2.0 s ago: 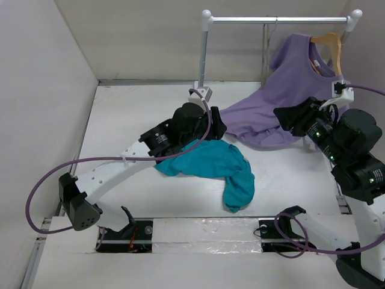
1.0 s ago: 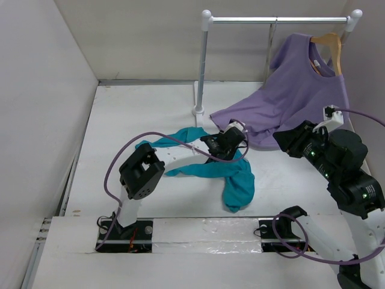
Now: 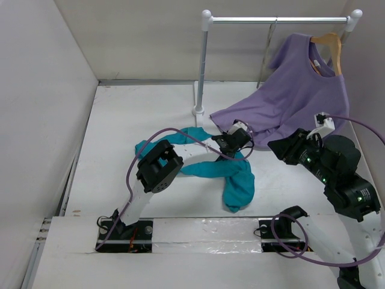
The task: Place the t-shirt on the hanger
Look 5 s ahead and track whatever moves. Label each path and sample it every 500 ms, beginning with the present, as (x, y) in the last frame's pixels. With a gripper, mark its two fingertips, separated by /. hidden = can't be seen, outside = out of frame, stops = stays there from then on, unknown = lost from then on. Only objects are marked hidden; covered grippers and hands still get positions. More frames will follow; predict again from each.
robot's left gripper: (224, 149)/(224, 149) (226, 144)/(226, 144) (221, 145)/(221, 145) (222, 139)/(222, 139) (225, 144)/(225, 144) (223, 149)/(223, 149) (223, 149)/(223, 149) (224, 149)/(224, 149) (224, 149)/(224, 149) (226, 149)/(226, 149) (230, 146)/(230, 146)
robot's right gripper: (268, 140)/(272, 141) (261, 148)/(262, 149) (249, 148)/(257, 149) (253, 136)/(254, 136) (265, 56)/(283, 62) (253, 51)/(268, 56) (262, 54)/(277, 59) (263, 54)/(271, 56) (255, 43)/(271, 49) (255, 52)/(262, 55) (269, 50)/(270, 51)

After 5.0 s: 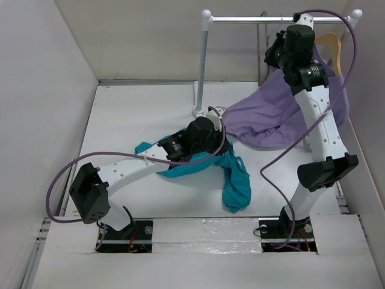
teal t-shirt: (204, 160) (205, 159) (206, 157) (202, 154) (199, 152) (199, 152) (199, 151) (196, 147) (190, 145) stops
grey hanger: (266, 48) (272, 46) (268, 72) (253, 131) (252, 153) (252, 155) (246, 152) (237, 143) (226, 139) (234, 147) (226, 134)
robot's left gripper: (230, 146)/(230, 146) (226, 138)/(226, 138) (224, 125)/(224, 125) (214, 116)/(214, 116) (216, 113)/(216, 113) (215, 115)/(215, 115) (218, 116)/(218, 116) (218, 111)/(218, 111) (214, 106)/(214, 106) (207, 104)/(207, 104) (211, 110)/(211, 110)
robot's right gripper: (269, 50)/(270, 51) (277, 50)/(278, 50) (274, 75)/(275, 75) (266, 135)/(266, 135) (263, 158)/(263, 158) (262, 156)/(263, 156) (260, 156)/(260, 156) (244, 145)/(245, 145) (235, 143)/(235, 143) (248, 154)/(248, 154) (239, 137)/(240, 136)

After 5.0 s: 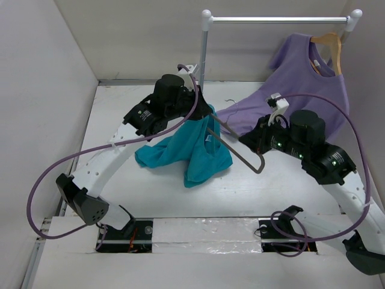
teal t-shirt: (189, 144) (189, 138) (183, 130) (188, 117) (190, 120) (190, 123) (189, 119) (189, 118) (192, 110) (194, 107) (192, 105)
grey hanger: (226, 134) (216, 125) (199, 114) (210, 104) (214, 110) (211, 110) (202, 104) (202, 105) (203, 96) (204, 92) (203, 92)
robot's left gripper: (211, 110)/(211, 110) (211, 107)/(211, 107) (212, 111)/(212, 111) (196, 99)/(205, 99) (205, 89)/(216, 84) (211, 92)/(219, 87) (209, 87)/(210, 87) (207, 86)/(208, 86) (211, 73)/(212, 72) (214, 69)/(214, 68) (209, 68)/(209, 68)
robot's right gripper: (239, 137)/(240, 136) (230, 130)/(231, 130) (211, 117)/(212, 117) (226, 110)/(227, 110) (233, 116)/(233, 116) (223, 119)/(224, 119) (213, 118)/(214, 118) (229, 131)/(233, 129) (206, 150)/(213, 147) (189, 136)/(203, 133) (199, 123)/(199, 123)

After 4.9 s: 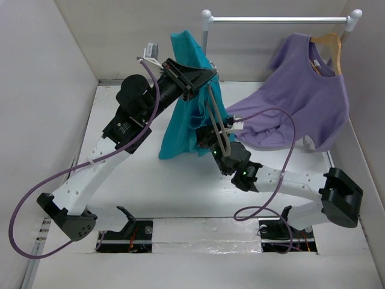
teal t-shirt: (192, 104) (192, 108) (201, 122) (198, 136) (194, 147) (194, 159) (194, 160) (195, 160) (195, 159) (197, 159) (199, 160)
grey hanger: (204, 95) (199, 83) (201, 86) (200, 101) (194, 116) (197, 136) (198, 139) (198, 138) (199, 139) (203, 139) (205, 141)
robot's left gripper: (213, 71)/(214, 70) (196, 56)/(196, 55) (207, 65)/(207, 65) (205, 90)/(206, 90) (203, 105)/(203, 104) (206, 132)/(207, 131) (206, 131)/(206, 130) (206, 129)/(206, 129) (204, 127)/(207, 123) (189, 103)/(199, 96) (180, 102)/(188, 93)
robot's right gripper: (197, 122)/(198, 122) (221, 152)/(221, 152) (235, 163)/(235, 163) (212, 155)/(212, 155) (210, 169)/(212, 168) (212, 164)/(213, 164) (199, 154)/(205, 153) (198, 155)/(201, 155) (204, 154)/(204, 154) (212, 155)/(213, 155) (215, 156)/(216, 156)

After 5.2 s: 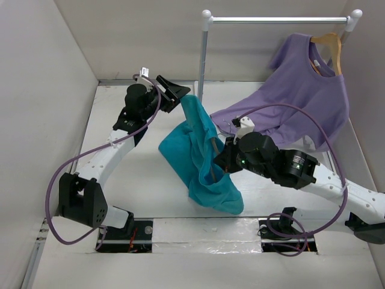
teal t-shirt: (199, 161) (199, 161) (199, 157) (214, 151) (215, 140) (232, 128) (252, 114) (266, 98) (272, 94) stops
grey hanger: (205, 141) (205, 141) (209, 140) (216, 113) (227, 112) (253, 90) (282, 63) (301, 42) (307, 36) (305, 40) (305, 46)
robot's left gripper: (183, 96)/(188, 89) (183, 88)/(183, 88) (170, 59)/(170, 59) (168, 53)/(168, 53) (157, 61)/(157, 61) (151, 94)/(154, 92) (164, 114)/(167, 114) (163, 114)/(169, 114) (169, 113)/(175, 112) (171, 114)/(177, 113) (171, 113)/(180, 112)
robot's right gripper: (215, 157)/(215, 157) (215, 159)/(215, 158) (219, 162)/(220, 162) (227, 128)/(228, 128) (240, 132)/(240, 132) (266, 108)/(267, 108) (288, 71)/(289, 72) (302, 49)/(303, 50) (301, 45)/(301, 45) (299, 53)/(300, 53) (301, 46)/(321, 60)

